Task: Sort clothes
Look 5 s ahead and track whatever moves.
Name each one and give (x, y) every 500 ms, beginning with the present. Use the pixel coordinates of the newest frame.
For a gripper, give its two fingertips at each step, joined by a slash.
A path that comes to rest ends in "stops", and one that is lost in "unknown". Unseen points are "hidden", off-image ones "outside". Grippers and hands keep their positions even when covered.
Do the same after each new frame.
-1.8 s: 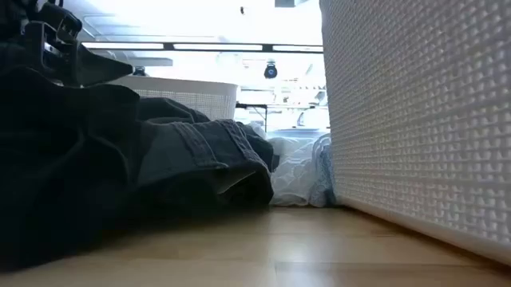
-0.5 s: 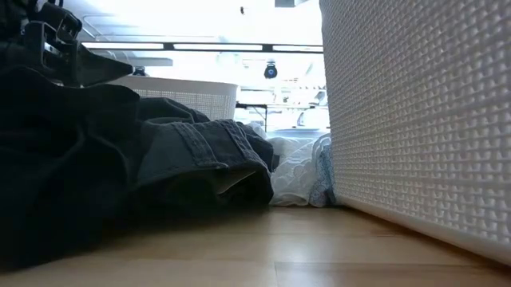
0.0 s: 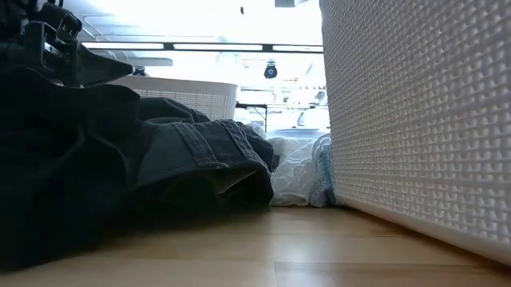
robot's left gripper: (134, 72)/(134, 72) (136, 73)/(136, 73) (136, 73)/(136, 73) (136, 71)/(136, 71) (136, 59)/(136, 59) stops
robot's right gripper: (410, 72)/(410, 72) (407, 73)/(407, 73) (411, 8)/(411, 8) outside (378, 17)/(378, 17) (393, 95)/(402, 103) (389, 166)/(403, 168) (392, 199)/(394, 199) (364, 97)/(366, 99) outside outside

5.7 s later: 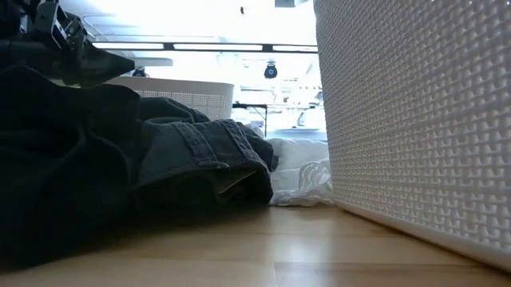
robot's left gripper: (136, 68)/(136, 68) (136, 68)/(136, 68) (136, 68)/(136, 68) (136, 68)/(136, 68) (136, 68)/(136, 68) (136, 68)/(136, 67) (136, 68)/(136, 67) (134, 63)/(134, 63) (133, 38)/(133, 38) (130, 45)/(130, 44) (155, 86)/(149, 75)
robot's right gripper: outside outside outside outside outside outside outside outside outside/(362, 11) (343, 5)/(349, 30) (364, 13)/(362, 37)

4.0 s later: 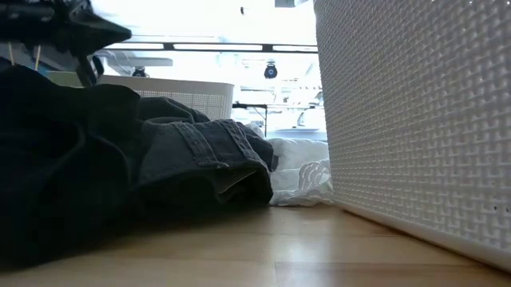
dark gray denim shorts: (164, 153) (164, 153) (164, 153) (162, 157) (158, 152) (152, 113) (204, 36) (212, 26) (208, 18) (168, 77) (147, 117)
large black garment: (56, 171) (56, 171) (56, 171) (55, 171) (56, 161) (76, 153) (182, 186) stops
robot's left gripper: (133, 38)/(133, 38) (130, 45)/(130, 44) (155, 86)/(149, 75) (162, 148)/(145, 132) (134, 195)/(131, 195) (162, 64)/(162, 64) outside outside outside (157, 38)/(157, 38) (134, 136)/(134, 136)
robot's right gripper: outside/(362, 11) (343, 5)/(349, 30) (364, 13)/(362, 37) (391, 23)/(386, 45) (387, 22)/(382, 44) (361, 14)/(353, 35) (355, 18)/(349, 37) (336, 8)/(332, 28) outside/(313, 16) outside/(314, 16) outside/(314, 10)

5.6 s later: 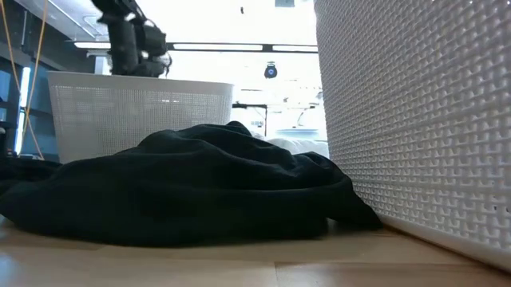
white lace garment: (292, 171) (292, 171) (292, 171) (290, 164) (283, 148) (276, 132) hidden hidden hidden hidden hidden
robot's left gripper: (126, 112)/(139, 110) (149, 116)/(160, 113) (154, 86)/(164, 82) (155, 67)/(163, 61) (161, 62)/(167, 55) (162, 61)/(167, 55) (159, 55)/(164, 48) stops
robot's right gripper: outside/(314, 17) (300, 19)/(310, 36) (279, 101)/(283, 113) (282, 162)/(282, 165) (284, 213)/(289, 211) (272, 115)/(275, 116) outside outside outside outside outside

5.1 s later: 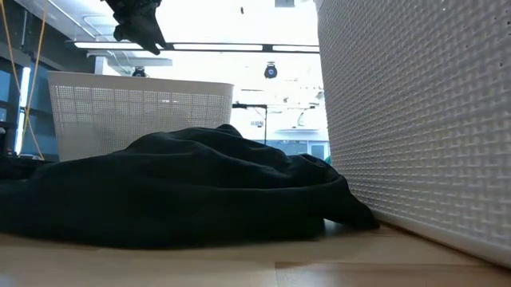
small black garment: hidden hidden hidden hidden hidden hidden hidden (218, 92) (223, 34) (175, 97) (158, 122)
robot's left gripper: (159, 54)/(164, 47) (160, 52)/(165, 45) (162, 50)/(168, 41) (173, 40)/(171, 32) (163, 89)/(169, 84) (195, 151)/(199, 158) (182, 191)/(182, 192) (211, 58)/(211, 58) outside (172, 84)/(172, 84) (148, 136)/(151, 136)
robot's right gripper: outside outside (352, 27)/(365, 38) (316, 71)/(328, 78) (319, 67)/(327, 73) (332, 71)/(339, 76) (324, 57)/(332, 65) (301, 37)/(309, 47) (299, 35)/(308, 46) (298, 28)/(306, 41) (303, 29)/(312, 43)

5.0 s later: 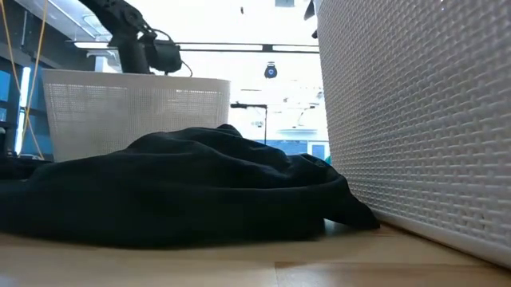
green garment: (339, 171) (339, 171) (339, 171) (338, 169) (337, 163) (336, 157) (331, 126) (315, 51) (292, 2) hidden hidden
robot's left gripper: (148, 136)/(151, 136) (162, 79)/(170, 75) (181, 66)/(187, 60) (199, 41)/(203, 32) (196, 44)/(200, 35) (198, 42)/(202, 34) (202, 38)/(206, 29) (205, 35)/(209, 26) (207, 33)/(211, 23) stops
robot's right gripper: (303, 29)/(312, 43) (324, 50)/(334, 60) (348, 86)/(360, 90) (361, 136)/(380, 138) (393, 198)/(409, 196) (397, 193)/(399, 193) (366, 111)/(366, 111) (354, 28)/(354, 28) outside outside outside

